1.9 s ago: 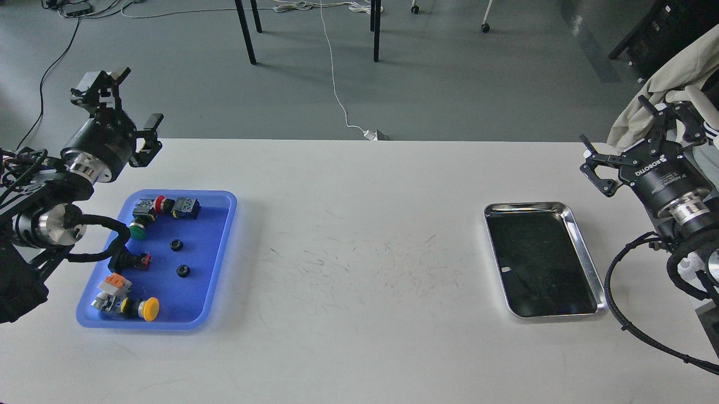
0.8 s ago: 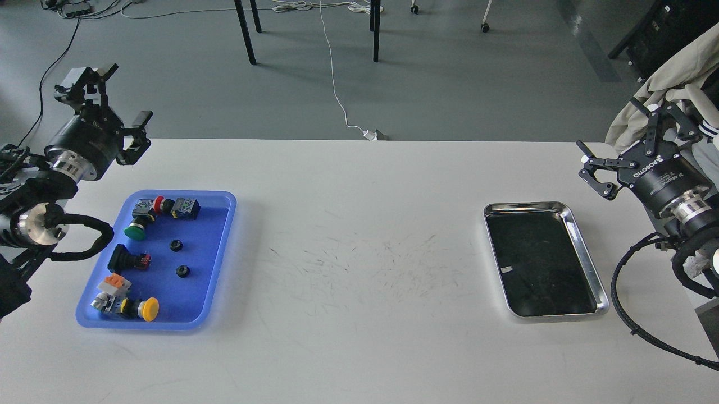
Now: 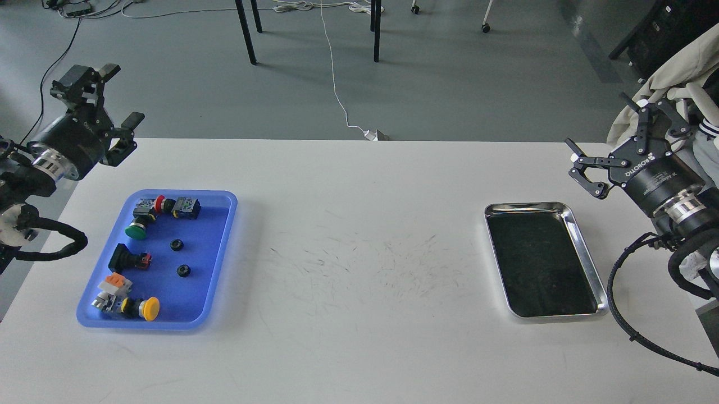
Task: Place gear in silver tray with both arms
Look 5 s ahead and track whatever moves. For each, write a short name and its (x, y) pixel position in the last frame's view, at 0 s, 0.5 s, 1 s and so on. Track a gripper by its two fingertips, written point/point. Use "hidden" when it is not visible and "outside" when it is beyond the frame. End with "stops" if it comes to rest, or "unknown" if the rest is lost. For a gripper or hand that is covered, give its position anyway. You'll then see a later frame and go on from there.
small black gear: (176, 245) (176, 245) (176, 245) (176, 245) hidden hidden hidden (176, 245) (169, 221) (225, 187) (356, 205)
robot's left gripper: (111, 69)/(137, 113) (73, 34)/(94, 85) (151, 132)/(119, 143) (174, 208)/(135, 189) (199, 236)/(164, 219) (203, 245)/(172, 231) (193, 247)/(164, 235) (181, 248)/(168, 243) (176, 250)/(172, 248) (202, 181)/(198, 179) (387, 205)/(384, 201)
robot's right gripper: (621, 95)/(571, 136) (607, 93)/(561, 137) (610, 83)/(563, 128) (611, 86)/(564, 130) (611, 91)/(565, 135) (611, 92)/(564, 135) (612, 100)/(567, 142) (612, 100)/(566, 142) (613, 103)/(568, 144) (611, 102)/(566, 144) (629, 102)/(582, 143)

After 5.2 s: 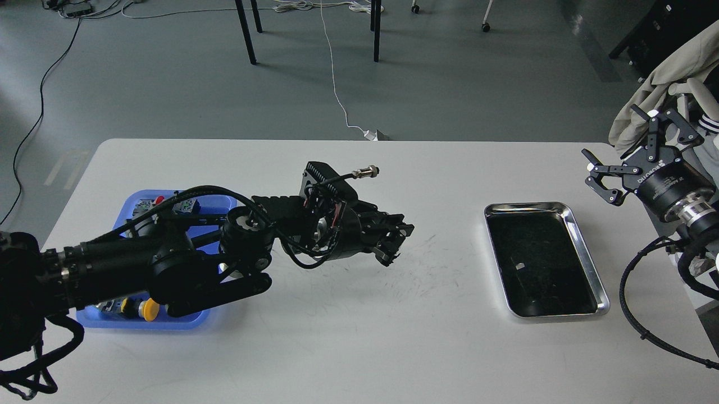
small black gear: (402, 224) (441, 255) (420, 254) (422, 265) hidden (425, 274) stops
robot's left gripper: (412, 231)/(408, 228) (443, 256)/(439, 253) (427, 253)/(423, 250) (434, 273)/(416, 260) (455, 244)/(418, 227) (333, 99)/(307, 119) (150, 72)/(162, 118) (134, 85)/(165, 129) (138, 96)/(138, 138) (186, 216)/(151, 208) (203, 240)/(169, 222)
robot's right gripper: (635, 108)/(588, 147) (637, 109)/(591, 149) (639, 111)/(593, 151) (640, 111)/(593, 151) (637, 110)/(591, 150) (624, 101)/(577, 142) (612, 93)/(566, 136) (607, 95)/(561, 139) (612, 93)/(565, 138) (619, 89)/(570, 133) (555, 118)/(528, 167)

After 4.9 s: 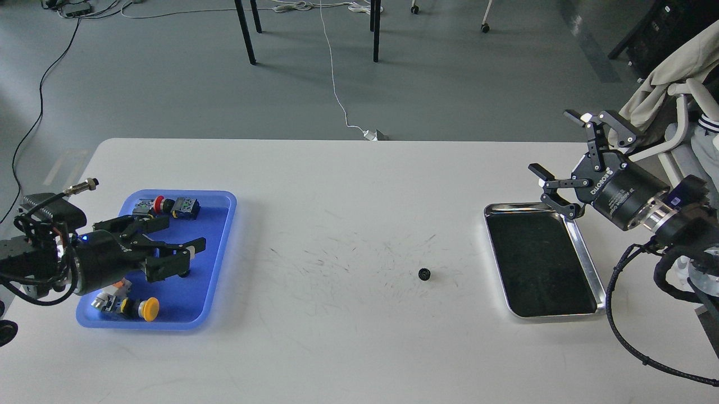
small black gear: (425, 274) (425, 274) (425, 274) (425, 274) (425, 274) (425, 274) (425, 274) (422, 276) (435, 260) (491, 190) (551, 211)
robot's left gripper: (203, 244)/(169, 225) (183, 151)/(154, 165) (137, 102)/(126, 137) (128, 95)/(118, 130) (123, 85)/(113, 121) (119, 79)/(110, 116) (119, 79)/(110, 115) (119, 79)/(110, 115) (115, 75)/(107, 112) (110, 69)/(103, 106) (121, 73)/(113, 111)
robot's right gripper: (572, 109)/(537, 157) (465, 197)/(487, 225) (436, 238)/(472, 244) (423, 263)/(461, 253) (405, 271)/(440, 261) (402, 277)/(427, 267) (406, 273)/(423, 266) (413, 277)/(429, 270) (419, 268)/(420, 268) (453, 193)/(454, 192) (555, 210)/(556, 210)

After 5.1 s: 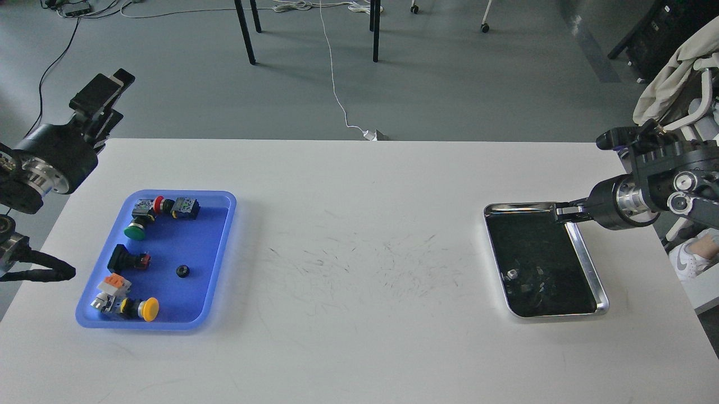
small black gear: (561, 217) (545, 236) (537, 243) stops
small black gear: (183, 270) (183, 270) (183, 270) (183, 270) (183, 270) hidden (183, 270) (183, 271) (185, 272) (189, 268) (214, 230)
robot's left gripper: (123, 74)/(115, 111) (124, 74)/(116, 111) (124, 75)/(117, 112) (122, 79)/(113, 116) (191, 155)/(159, 161) (209, 255)/(178, 223) (193, 279)/(169, 252) (200, 285)/(179, 261) (197, 282)/(184, 266) (189, 275)/(183, 269) (203, 224)/(198, 218)
robot's right gripper: (557, 217)/(557, 217) (536, 243)/(544, 241) (517, 234)/(557, 230) (547, 78)/(568, 114) (682, 73)/(634, 116) (605, 141)/(566, 176) (585, 141)/(549, 179) (584, 140)/(548, 178) (582, 140)/(547, 179) (581, 140)/(546, 179) (579, 133)/(543, 172)

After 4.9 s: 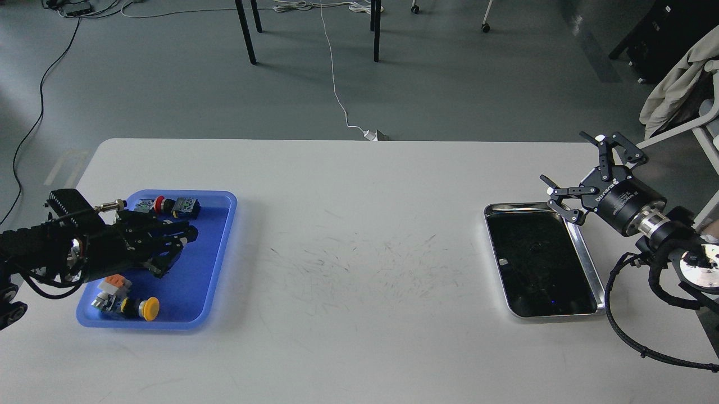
small black gear: (191, 232) (320, 220) (421, 259) (449, 275) (437, 268) (441, 270) stops
robot's left gripper: (193, 237)/(188, 232) (325, 215)/(320, 209) (432, 262)/(427, 256) (448, 277)/(443, 271) (439, 272)/(432, 264) (450, 278)/(421, 247) (446, 150)/(407, 143) (259, 23)/(244, 60) (161, 28)/(175, 77) (155, 28)/(170, 76) (155, 26)/(170, 74)
robot's right gripper: (581, 135)/(545, 174) (603, 129)/(567, 171) (608, 126)/(572, 168) (612, 119)/(575, 161) (614, 119)/(576, 161) (615, 108)/(576, 151) (581, 72)/(554, 124) (440, 150)/(463, 184) (400, 253)/(440, 244) (424, 264)/(463, 250) (433, 279)/(465, 265)

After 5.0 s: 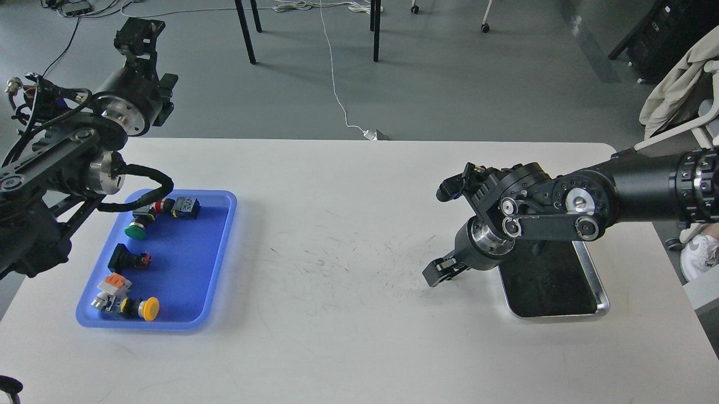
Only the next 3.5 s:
small black gear: (446, 273) (446, 273) (446, 272) (464, 205) (539, 254) (542, 251) (545, 247) (546, 246)
robot's left gripper: (154, 25)/(169, 74) (152, 23)/(168, 72) (145, 17)/(162, 66) (145, 16)/(162, 66) (148, 17)/(165, 67) (145, 17)/(163, 66) (144, 17)/(162, 66) (132, 17)/(151, 67)
robot's right gripper: (433, 280)/(464, 265) (439, 280)/(460, 270) (446, 275)/(450, 273) (465, 204)/(468, 203) (533, 257)/(536, 257) (531, 282)/(556, 278) (508, 219)/(551, 220) (545, 4)/(548, 58)

